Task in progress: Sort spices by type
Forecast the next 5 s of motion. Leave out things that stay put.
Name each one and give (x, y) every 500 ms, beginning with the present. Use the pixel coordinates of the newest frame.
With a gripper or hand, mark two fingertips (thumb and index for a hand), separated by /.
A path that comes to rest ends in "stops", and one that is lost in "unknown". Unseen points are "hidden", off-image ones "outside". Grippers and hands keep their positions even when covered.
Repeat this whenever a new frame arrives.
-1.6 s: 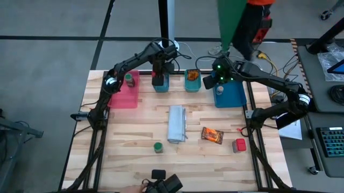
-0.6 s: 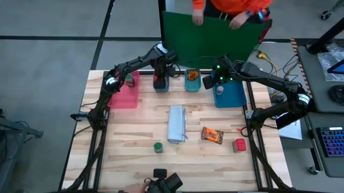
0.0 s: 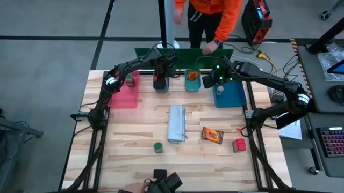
hand (person in orange) on the left: (182, 19)/(179, 24) (184, 15)/(182, 18) (188, 10)/(186, 14) (193, 8)/(191, 12) (201, 7)/(199, 11) (209, 5)/(207, 9) outside outside outside outside outside
hand (person in orange) on the right: (204, 49)/(203, 54) (205, 53)/(203, 58) (205, 56)/(203, 61) (205, 53)/(204, 58) (212, 40)/(212, 46) (227, 33)/(228, 37) (219, 17)/(221, 21) (209, 5)/(211, 10) outside outside outside
hand (operator) on the left: (146, 190)/(150, 183) (147, 189)/(149, 179) (147, 189)/(149, 176) (146, 189)/(148, 174) outside outside (143, 190)/(146, 183) (142, 188)/(146, 179) outside outside outside
robot's left gripper: (162, 78)/(162, 84) (161, 81)/(160, 86) (161, 79)/(160, 87) (163, 71)/(164, 79) (164, 82)/(164, 85) (161, 85)/(161, 85) (163, 79)/(163, 79) (162, 76)/(162, 76) (165, 68)/(165, 68) (166, 76)/(166, 76) (158, 100)/(158, 100)
robot's right gripper: (206, 82)/(212, 80) (206, 82)/(212, 80) (206, 82)/(212, 80) (206, 82)/(212, 80) (206, 82)/(212, 80) (206, 82)/(212, 80) (206, 81)/(212, 80) (206, 81)/(212, 80) (205, 82)/(211, 81) (215, 101)/(221, 99) (220, 112)/(226, 110)

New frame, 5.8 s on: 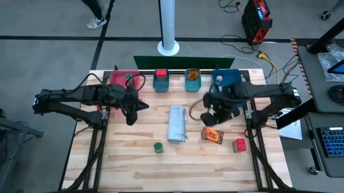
red-lidded spice tin: (239, 146) (239, 146) (239, 146) (239, 146) (240, 146) (240, 146) (227, 142) (214, 137) (190, 118) (171, 91) (168, 79)
robot's left gripper: (149, 107)/(149, 107) (149, 101)/(149, 101) (149, 98)/(149, 98) (149, 101)/(149, 101) (146, 106)/(146, 106) (147, 103)/(147, 103) (147, 103)/(147, 103) (149, 109)/(149, 109) (149, 110)/(149, 110) (151, 94)/(152, 98) (160, 76)/(163, 84)
robot's right gripper: (210, 127)/(217, 124) (225, 137)/(233, 134) (235, 137)/(244, 135) (235, 136)/(247, 133) (237, 143)/(249, 139) (236, 148)/(247, 144) (236, 149)/(242, 147) (217, 143)/(222, 141) (182, 120)/(186, 116) (172, 94)/(173, 88) (172, 82)/(171, 75)

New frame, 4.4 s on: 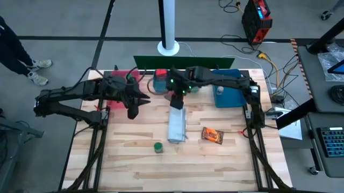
red-lidded spice tin: (171, 94) (168, 79) (169, 78) (169, 78) (170, 78) (164, 71) (160, 67) (159, 64) (166, 66) (163, 73) (162, 78)
hand (person in orange) on the right: outside outside outside (13, 8)/(17, 14) (8, 21)/(8, 27) (5, 17)/(5, 22) (6, 16)/(6, 22) (5, 20)/(6, 26) outside outside outside
robot's left gripper: (150, 98)/(150, 101) (159, 77)/(162, 85) (168, 72)/(171, 80) (169, 74)/(171, 81) (168, 75)/(169, 80) (159, 70)/(161, 74) (154, 67)/(156, 72) (153, 64)/(155, 69) (145, 60)/(151, 66) (140, 51)/(146, 57) (139, 51)/(146, 56)
robot's right gripper: (173, 99)/(174, 93) (171, 83)/(170, 76) (172, 82)/(171, 75) (172, 82)/(170, 76) (171, 82)/(170, 76) (170, 76)/(171, 64) (163, 69)/(162, 59) (160, 65)/(159, 60) (166, 63)/(166, 58) (161, 73)/(161, 68) (162, 79)/(163, 74)

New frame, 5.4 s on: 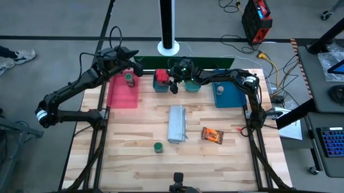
robot's right gripper: (163, 82)/(163, 76) (161, 84)/(162, 78) (161, 85)/(161, 80) (161, 86)/(161, 79) (160, 84)/(160, 77) (163, 83)/(164, 77) (163, 87)/(163, 87) (164, 86)/(164, 86) (165, 85)/(165, 84) (160, 86)/(160, 86) (158, 85)/(158, 85)

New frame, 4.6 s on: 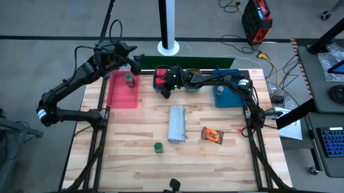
robot's left gripper: (137, 47)/(144, 54) (137, 48)/(144, 55) (137, 48)/(144, 55) (137, 48)/(144, 55) (137, 48)/(144, 55) (137, 48)/(144, 55) (145, 63)/(148, 70) (147, 60)/(151, 68) (147, 57)/(150, 63) (146, 54)/(149, 58) (148, 56)/(152, 60)
robot's right gripper: (160, 86)/(160, 86) (158, 85)/(158, 85) (158, 84)/(158, 84) (158, 84)/(158, 84) (158, 83)/(158, 83) (157, 86)/(157, 86) (183, 89)/(183, 89) (221, 110)/(221, 110) (229, 126)/(229, 126) (224, 127)/(229, 124) (220, 135)/(225, 130)

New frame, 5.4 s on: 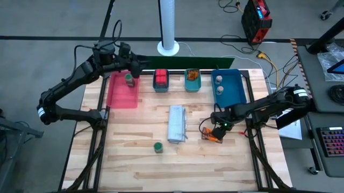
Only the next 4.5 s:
orange seasoning packet: (212, 136) (212, 136) (207, 122) (203, 112) (200, 111) (198, 110) (197, 109) (200, 108) (194, 106) (187, 106)
robot's left gripper: (148, 57)/(152, 62) (152, 62)/(155, 68) (163, 82)/(162, 88) (176, 81)/(175, 87) (163, 67)/(161, 74) (144, 60)/(142, 69) (149, 63)/(148, 73) (153, 69)/(153, 78) (167, 86)/(163, 94) (177, 91)/(172, 99)
robot's right gripper: (220, 136)/(224, 132) (219, 132)/(219, 132) (212, 113)/(212, 113) (208, 101)/(208, 101) (199, 111)/(200, 108) (196, 120)/(199, 113) (198, 116)/(199, 115) (196, 111)/(196, 111) (192, 102)/(192, 101) (190, 105)/(190, 105)

